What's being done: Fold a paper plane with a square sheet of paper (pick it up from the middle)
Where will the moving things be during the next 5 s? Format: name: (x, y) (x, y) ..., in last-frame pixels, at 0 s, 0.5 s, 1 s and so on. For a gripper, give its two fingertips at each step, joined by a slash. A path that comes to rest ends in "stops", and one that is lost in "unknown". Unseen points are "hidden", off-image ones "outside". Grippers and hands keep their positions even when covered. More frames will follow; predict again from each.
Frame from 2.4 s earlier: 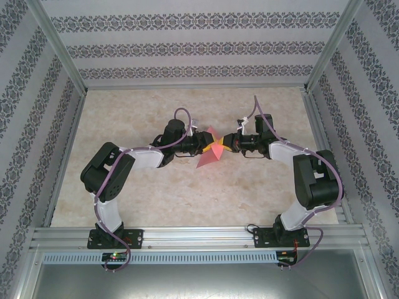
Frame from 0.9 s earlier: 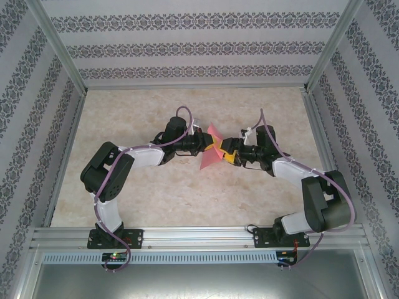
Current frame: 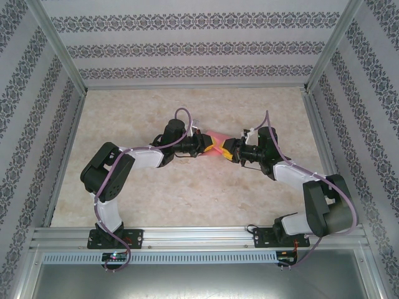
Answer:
pink paper sheet: (218, 143) (229, 143) (240, 144) (228, 156) (211, 163) (206, 163) (205, 161) (203, 159) (201, 159) stops
robot's left gripper: (215, 143)/(216, 143) (214, 143)/(216, 140) (200, 138)/(206, 134) (187, 150)/(193, 146) (176, 159)/(182, 156) (175, 165)/(181, 161) (183, 160)/(189, 157) (192, 153)/(197, 151) (194, 157)/(198, 156) stops
robot's right gripper: (219, 147)/(220, 150) (222, 151)/(222, 151) (240, 153)/(240, 153) (231, 160)/(233, 159) (203, 169)/(208, 167) (193, 174)/(201, 172) (211, 163)/(220, 164) (212, 167)/(217, 168) (211, 166)/(213, 166) (206, 165)/(207, 165) (203, 165)/(204, 165)

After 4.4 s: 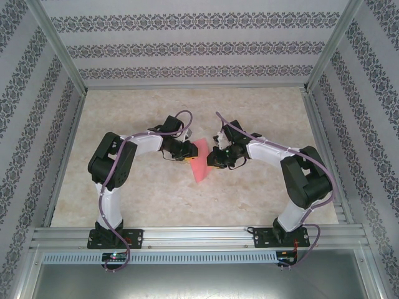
robot's left gripper: (194, 158)/(198, 156) (194, 158)/(198, 157) (194, 158)/(198, 157) (194, 158)/(199, 157) (195, 159)/(199, 157) (193, 157)/(198, 156) (188, 156)/(194, 154) (188, 155)/(193, 153) (190, 158)/(194, 156) (194, 162)/(197, 161) (192, 165)/(195, 165)
robot's right gripper: (207, 165)/(209, 165) (203, 165)/(204, 165) (201, 163)/(202, 164) (200, 163)/(201, 163) (200, 164)/(202, 165) (198, 162)/(203, 165) (195, 161)/(202, 164) (194, 160)/(201, 164) (198, 164)/(200, 165) stops

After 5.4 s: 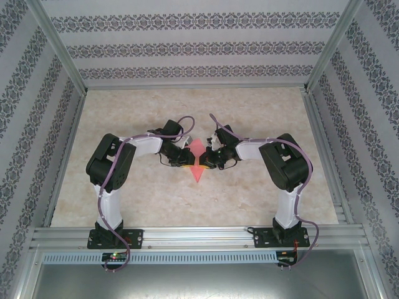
robot's right gripper: (199, 165)/(199, 165) (198, 169)/(198, 169) (194, 173)/(194, 173) (196, 176)/(196, 176) (201, 177)/(201, 177) (198, 176)/(198, 176) (198, 176)/(198, 176) (198, 174)/(198, 174) (198, 174)/(198, 174) (196, 174)/(196, 174) (194, 174)/(194, 174)

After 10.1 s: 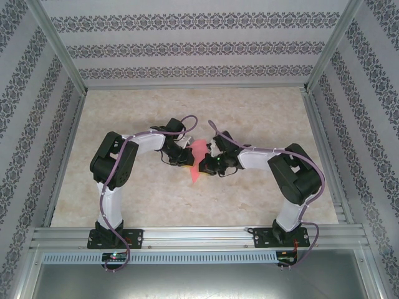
robot's right gripper: (199, 172)/(199, 172) (200, 168)/(200, 168) (204, 164)/(204, 164) (205, 159)/(205, 159) (208, 157)/(208, 157) (215, 154)/(215, 154) (212, 155)/(216, 156) (207, 157)/(212, 159) (204, 157)/(209, 159) stops

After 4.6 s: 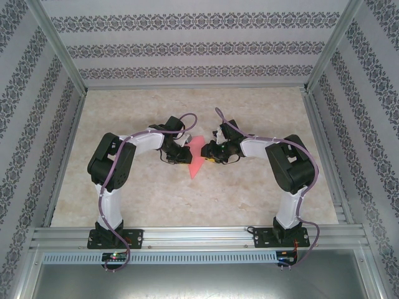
robot's right gripper: (201, 156)/(206, 158) (203, 157)/(208, 159) (202, 155)/(207, 157) (200, 154)/(203, 156) (202, 157)/(203, 158) (199, 156)/(200, 157) (195, 156)/(196, 156) (198, 156)/(201, 158) (197, 161)/(200, 163) (198, 164)/(199, 164) (195, 162)/(196, 163)

